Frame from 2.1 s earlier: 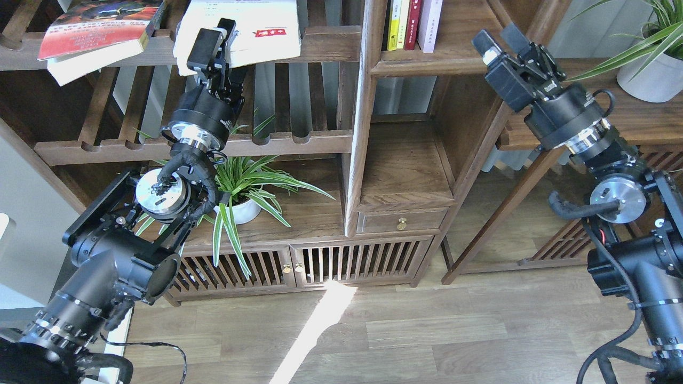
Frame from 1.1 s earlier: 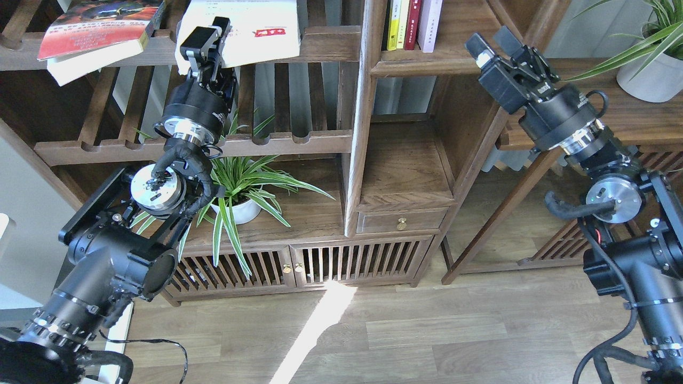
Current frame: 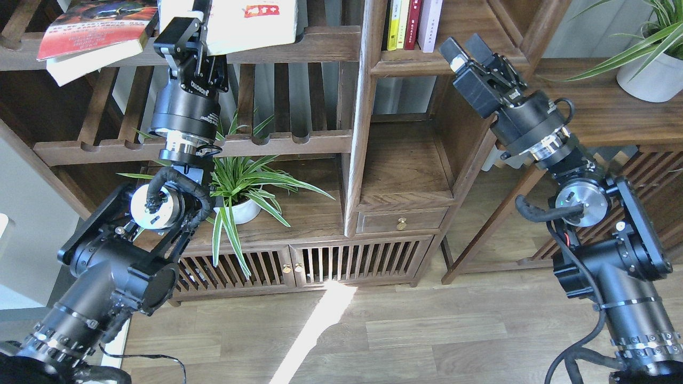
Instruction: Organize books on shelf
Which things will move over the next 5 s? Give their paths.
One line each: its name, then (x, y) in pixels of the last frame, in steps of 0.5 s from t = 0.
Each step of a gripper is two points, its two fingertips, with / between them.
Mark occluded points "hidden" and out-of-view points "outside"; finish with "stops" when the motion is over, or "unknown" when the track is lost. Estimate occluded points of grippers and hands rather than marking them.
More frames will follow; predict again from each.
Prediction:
white book with red label: (232, 10) (270, 29) (252, 34) (235, 48) (239, 54) (247, 56) (242, 55) (249, 54) stops
robot's left gripper: outside (260, 33)/(262, 34) (239, 40)/(240, 40) (221, 60)/(222, 60) (228, 64)/(230, 65) (233, 66)/(235, 67) (231, 62)/(233, 63) (238, 58)/(239, 59) stops
robot's right gripper: (491, 8)/(442, 56) (460, 9)/(408, 54) (449, 14)/(398, 58) (439, 12)/(388, 57) (440, 8)/(388, 54) (430, 13)/(378, 58) (412, 20)/(363, 67) (384, 38)/(340, 86) (372, 50)/(332, 98) (369, 49)/(329, 98) (341, 26)/(301, 82)

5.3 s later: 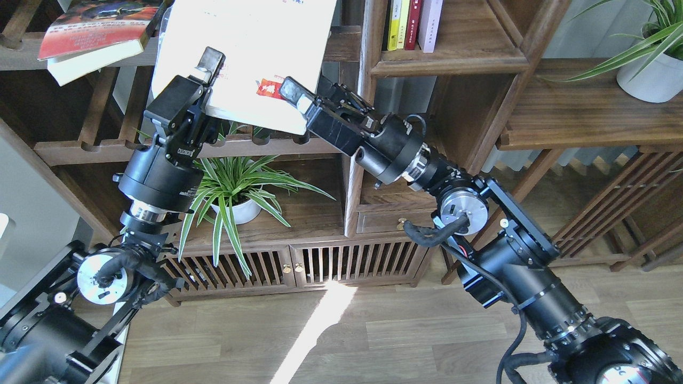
white book with red label: (246, 52) (256, 55) (258, 56) (258, 58) (259, 59) (260, 60) (260, 60) (272, 54) (324, 41) (404, 38) (460, 47)
robot's left gripper: (235, 53)/(237, 54) (242, 59)/(244, 60) (246, 63)/(248, 64) (245, 64)/(251, 67) (245, 65)/(255, 71) (231, 68)/(278, 99) (218, 94)/(270, 127) (186, 134)/(238, 162) (179, 143)/(230, 168) (186, 149)/(235, 174) (185, 153)/(234, 177)
robot's right gripper: (320, 39)/(283, 96) (311, 27)/(274, 87) (304, 11)/(276, 57) (295, 19)/(279, 46) (289, 28)/(287, 31) (290, 28)/(288, 32) (290, 33)/(288, 36) (308, 19)/(306, 22) (351, 11)/(349, 13) (447, 1)/(445, 3) (497, 19)/(495, 20)

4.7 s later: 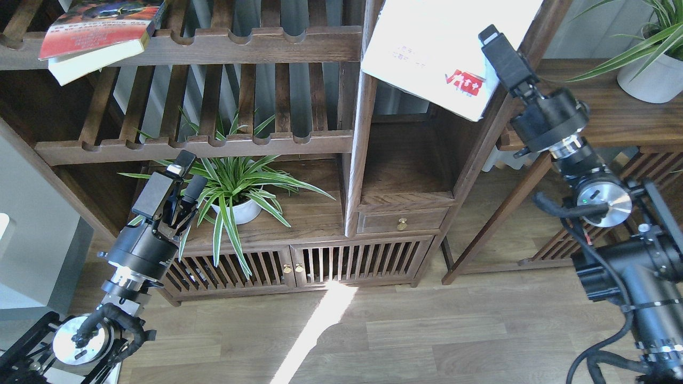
white book with red label: (454, 42) (466, 52) (499, 47) (540, 34) (535, 10) (533, 8) (525, 6) (508, 4) (505, 3) (501, 2) (500, 0)
robot's right gripper: (478, 14)/(476, 15) (487, 37)/(486, 38) (527, 25)/(527, 25) (569, 6)/(569, 6) outside outside outside outside outside outside outside

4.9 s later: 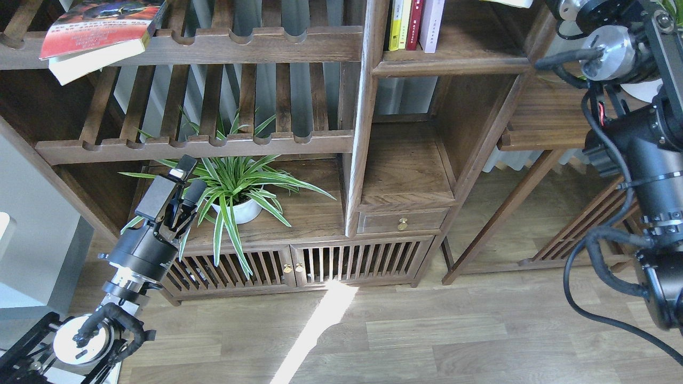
white book with red label: (502, 0) (492, 0) (489, 0) (483, 0) (477, 0) (473, 1) (469, 3) (465, 6) (460, 7) (454, 10) (449, 14)

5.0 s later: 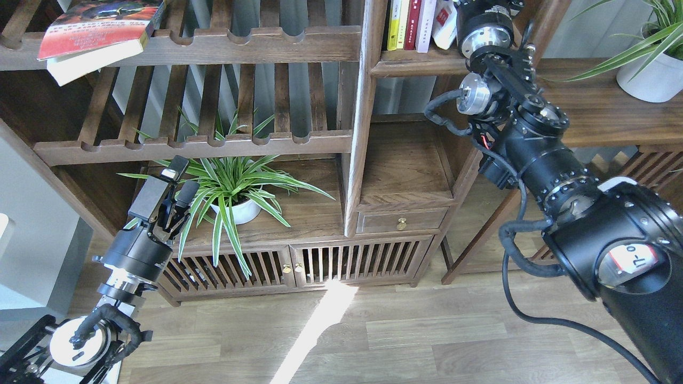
robot's left gripper: (176, 159)/(224, 182) (176, 160)/(225, 182) (181, 162)/(229, 185) (183, 165)/(230, 188) (187, 161)/(233, 184) (181, 157)/(227, 179) (165, 120)/(214, 142) (145, 105)/(199, 126) (145, 87)/(201, 107) (108, 62)/(172, 75) (89, 72)/(151, 80)
robot's right gripper: outside outside outside outside outside outside outside outside outside outside/(398, 12) outside

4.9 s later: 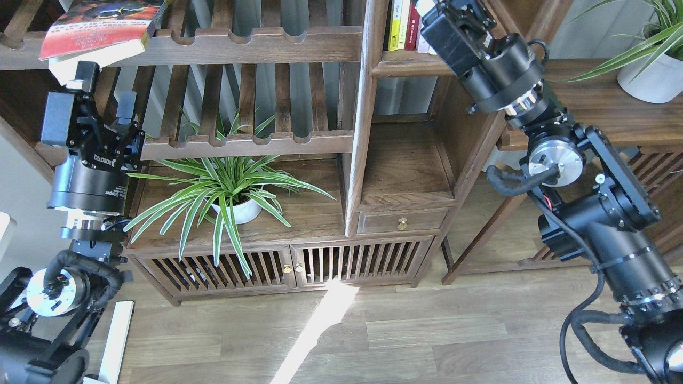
robot's left gripper: (90, 71)/(152, 79) (91, 77)/(146, 80) (91, 62)/(144, 63) (93, 63)/(147, 64) (94, 50)/(148, 51) (93, 40)/(146, 41) (91, 34)/(144, 34) (91, 36)/(143, 36) (96, 33)/(148, 32) (94, 33)/(144, 32) (97, 21)/(127, 20)

